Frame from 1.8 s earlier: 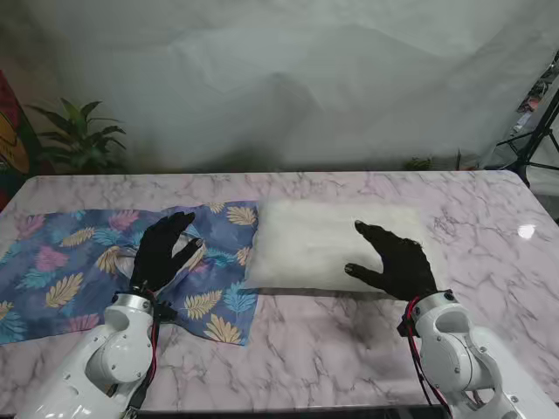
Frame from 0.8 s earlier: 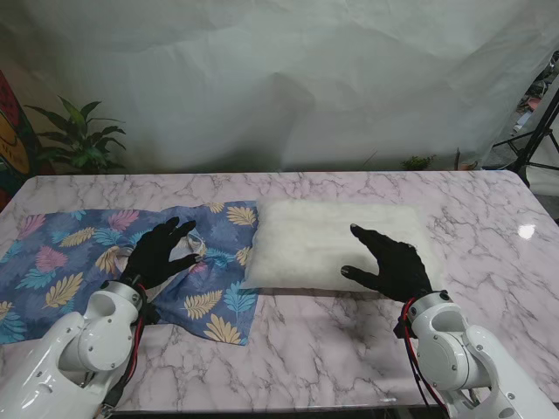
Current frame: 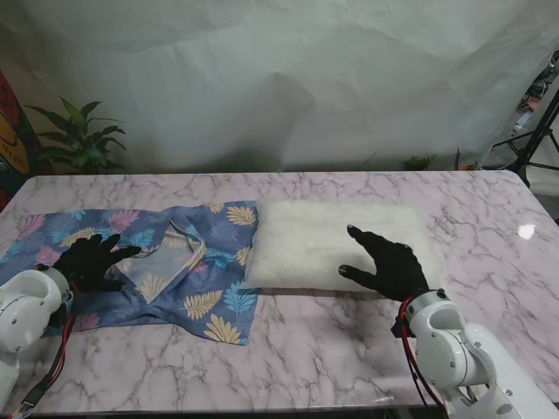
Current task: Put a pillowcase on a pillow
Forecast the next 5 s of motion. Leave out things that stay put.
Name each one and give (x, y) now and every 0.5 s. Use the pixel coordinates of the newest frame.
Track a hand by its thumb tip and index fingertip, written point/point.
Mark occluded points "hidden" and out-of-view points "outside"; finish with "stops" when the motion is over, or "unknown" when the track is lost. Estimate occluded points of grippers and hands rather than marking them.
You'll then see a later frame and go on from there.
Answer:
blue leaf-patterned pillowcase: (128, 271) (128, 271) (128, 271) (128, 271) (128, 271) (129, 269) (150, 258) (157, 265) stops
left robot hand: (121, 285)/(140, 250) (105, 292)/(134, 265) (102, 280)/(131, 258) (100, 276)/(122, 258) (121, 265)/(127, 254) (128, 246)/(133, 236) (148, 212)/(154, 201) (164, 226)/(171, 217) (166, 235)/(174, 227) (156, 238)/(163, 229) (155, 240)/(162, 231)
right robot hand: (340, 270)/(348, 228) (340, 269)/(348, 228) (339, 268)/(348, 227) (340, 268)/(348, 227) (341, 267)/(350, 226) (343, 265)/(352, 226) (343, 265)/(352, 226) (339, 269)/(348, 227) (338, 275)/(344, 228) (338, 275)/(340, 227) (335, 273)/(335, 229)

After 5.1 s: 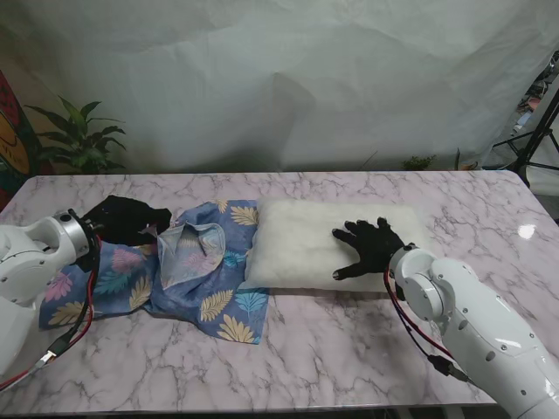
blue leaf-patterned pillowcase: (158, 269) (159, 269) (165, 269) (172, 268) (177, 268) stops
white pillow: (342, 247) (344, 244) (345, 245) (334, 244) (319, 234) (307, 237) (312, 253) (308, 253) (292, 242) (283, 252) (293, 274)
left robot hand: (155, 240)/(162, 231) (159, 244)/(165, 236) (173, 241)/(182, 232) (185, 231)/(193, 222) (194, 226)/(202, 217) (208, 224)/(216, 214) (202, 231)/(210, 222) (201, 235)/(210, 227) (206, 237)/(215, 230) (203, 235)/(211, 227) (200, 233)/(209, 226)
right robot hand: (335, 275)/(334, 231) (343, 285)/(341, 236) (357, 258)/(344, 230) (344, 255)/(336, 230) (326, 241)/(324, 217) (312, 241)/(310, 215) (326, 260)/(318, 235) (321, 257)/(311, 234) (304, 246)/(293, 224) (306, 253)/(292, 232) (324, 271)/(307, 249)

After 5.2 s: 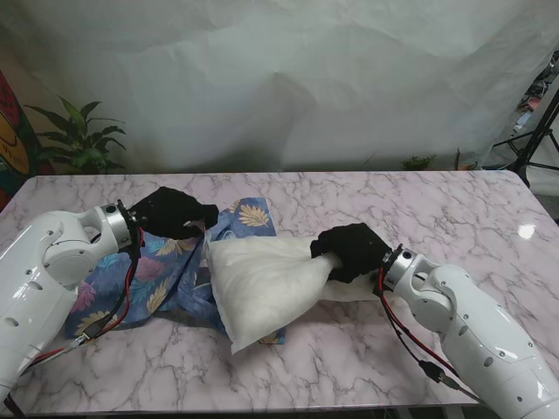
blue leaf-patterned pillowcase: (177, 270) (175, 265) (175, 264) (180, 266) (183, 269) (186, 273) (190, 274) (203, 268) (211, 265) (220, 261) (224, 261)
white pillow: (297, 281) (299, 283) (290, 295) (281, 266) (271, 258) (264, 253) (273, 254) (292, 253) (296, 249) (300, 244) (302, 244)
left robot hand: (200, 233)/(209, 226) (187, 221)/(195, 214) (189, 216)/(197, 209) (203, 227)/(211, 220) (213, 226)/(221, 219) (224, 230)/(233, 223) (231, 235)/(239, 230) (243, 237)/(252, 233) (250, 245)/(258, 240) (258, 253)/(266, 248) (259, 263)/(267, 258)
right robot hand: (330, 277)/(313, 255) (335, 276)/(318, 255) (328, 285)/(309, 264) (309, 257)/(293, 237) (292, 249)/(277, 230) (279, 246)/(264, 226) (287, 244)/(274, 223) (307, 250)/(296, 227) (307, 247)/(300, 224) (308, 244)/(304, 221) (311, 243)/(307, 219)

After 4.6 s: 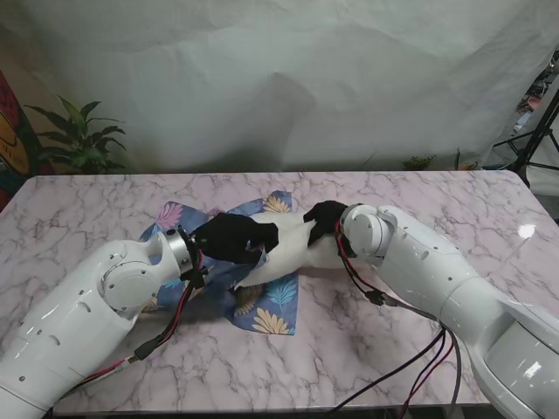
blue leaf-patterned pillowcase: (222, 260) (225, 261) (227, 261) (224, 264) (219, 273) (217, 278) (218, 275) (217, 279) stops
white pillow: (300, 244) (303, 244) (303, 243) (297, 247) (290, 257) (287, 262) (287, 257) (287, 262) (288, 267) (286, 263) (288, 261)
left robot hand: (259, 255)/(267, 250) (259, 266)/(267, 260) (269, 263)/(275, 256) (275, 247)/(280, 237) (265, 240)/(268, 228) (260, 244)/(264, 232) (268, 255)/(273, 244) (268, 255)/(272, 243) (263, 259)/(267, 246) (264, 265)/(269, 252) (266, 267)/(271, 255)
right robot hand: (308, 244)/(305, 220) (312, 242)/(308, 218) (313, 241)/(310, 217) (306, 247)/(303, 221) (299, 261)/(295, 234) (294, 267)/(290, 239) (292, 260)/(289, 233) (288, 265)/(285, 238) (283, 270)/(285, 244) (284, 258)/(289, 237) (284, 254)/(292, 236)

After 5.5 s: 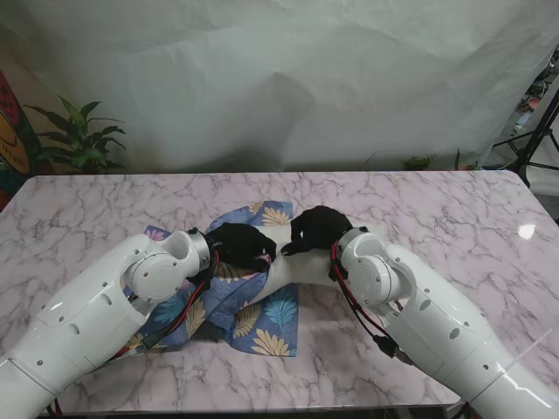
blue leaf-patterned pillowcase: (215, 280) (213, 278) (213, 278) (212, 278) (213, 275) (214, 275) (215, 296) (209, 298) stops
white pillow: (292, 261) (299, 269) (299, 269) (299, 271) (297, 269) (293, 265) (288, 267) stops
left robot hand: (267, 268)/(273, 258) (259, 270)/(262, 263) (258, 270)/(261, 263) (258, 273)/(262, 265) (264, 270)/(269, 262) (273, 269)/(279, 262) (286, 285)/(295, 282) (262, 247)/(274, 225) (218, 232)/(219, 218) (198, 222)/(193, 214) (204, 232)/(201, 227)
right robot hand: (283, 252)/(293, 238) (296, 247)/(301, 232) (301, 273)/(301, 232) (309, 299)/(305, 249) (305, 282)/(306, 248) (298, 259)/(304, 242) (299, 260)/(301, 251) (310, 266)/(313, 258) (313, 265)/(315, 258) stops

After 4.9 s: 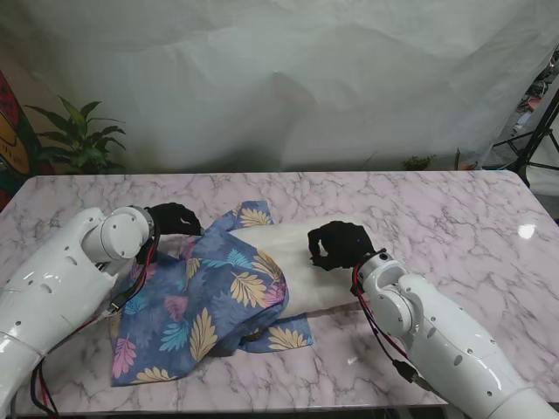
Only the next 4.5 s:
blue leaf-patterned pillowcase: (207, 299) (207, 299) (206, 299) (208, 300) (209, 301) (214, 304) (223, 310) (222, 310) (221, 305) (219, 299)
left robot hand: (202, 232)/(198, 227) (214, 231)/(210, 226) (213, 234)/(211, 226) (220, 230)/(220, 220) (225, 230)/(225, 219) (226, 233)/(225, 221) (234, 233)/(233, 221) (240, 229)/(238, 220) (246, 218)/(244, 210) (255, 206)/(253, 199)
right robot hand: (313, 261)/(315, 254) (313, 262)/(315, 255) (312, 261)/(315, 254) (312, 265)/(310, 249) (319, 285)/(310, 250) (334, 303)/(318, 258) (335, 280)/(321, 258) (329, 276)/(316, 259) (325, 277)/(312, 261) (320, 278)/(307, 264)

